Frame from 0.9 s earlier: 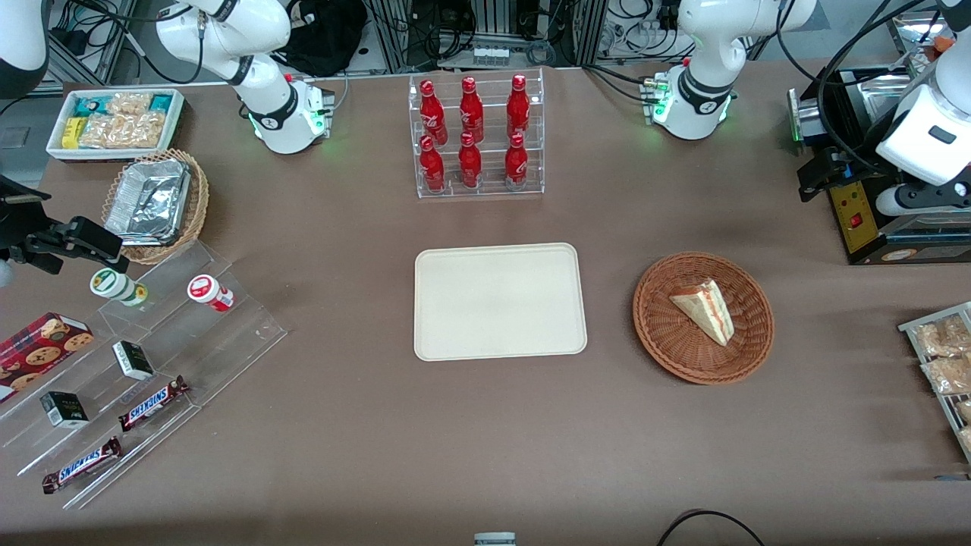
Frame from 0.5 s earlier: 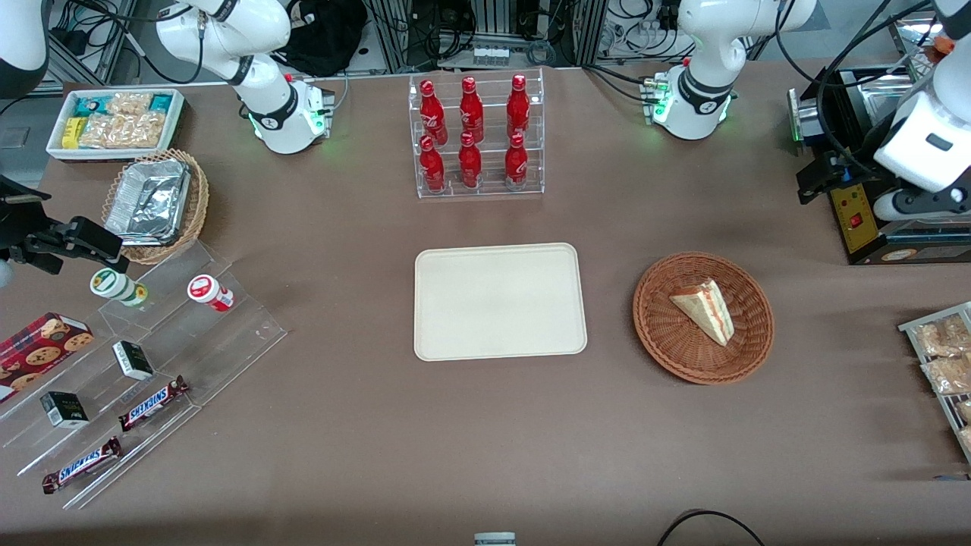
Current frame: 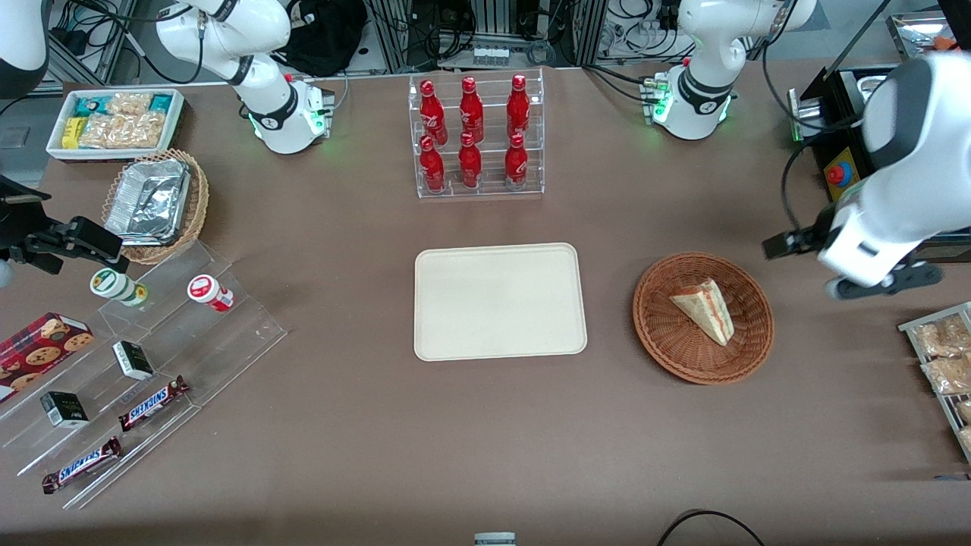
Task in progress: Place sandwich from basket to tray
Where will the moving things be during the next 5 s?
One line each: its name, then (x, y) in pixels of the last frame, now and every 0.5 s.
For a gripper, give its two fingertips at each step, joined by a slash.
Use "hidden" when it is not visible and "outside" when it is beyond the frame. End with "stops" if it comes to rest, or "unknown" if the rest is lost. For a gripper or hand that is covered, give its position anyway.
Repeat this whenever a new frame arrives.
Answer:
triangular sandwich: (704, 309) (704, 309) (704, 309) (704, 309) (710, 308) (705, 292) (618, 273) (558, 277) (507, 285) (498, 290) (498, 294)
gripper: (770, 256)/(825, 244) (732, 294)/(771, 269) (701, 299)/(733, 274) (688, 311)/(717, 287) (702, 305)/(712, 296) (709, 275)/(716, 271) (605, 244)/(613, 242) (544, 239)/(551, 238) (501, 254)/(507, 253) (493, 265)/(498, 265) (493, 275)/(500, 274)

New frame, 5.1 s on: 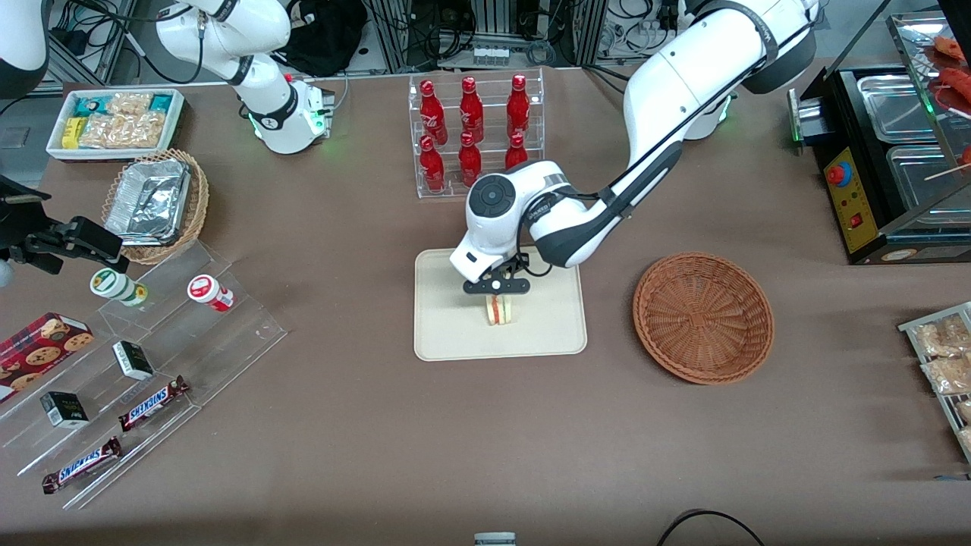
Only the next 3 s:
gripper: (494, 276)/(501, 276) (484, 281)/(509, 280) (489, 280)/(534, 270) (577, 258)/(625, 232) (684, 233)/(738, 209) (785, 214)/(847, 202) (819, 203)/(884, 197)

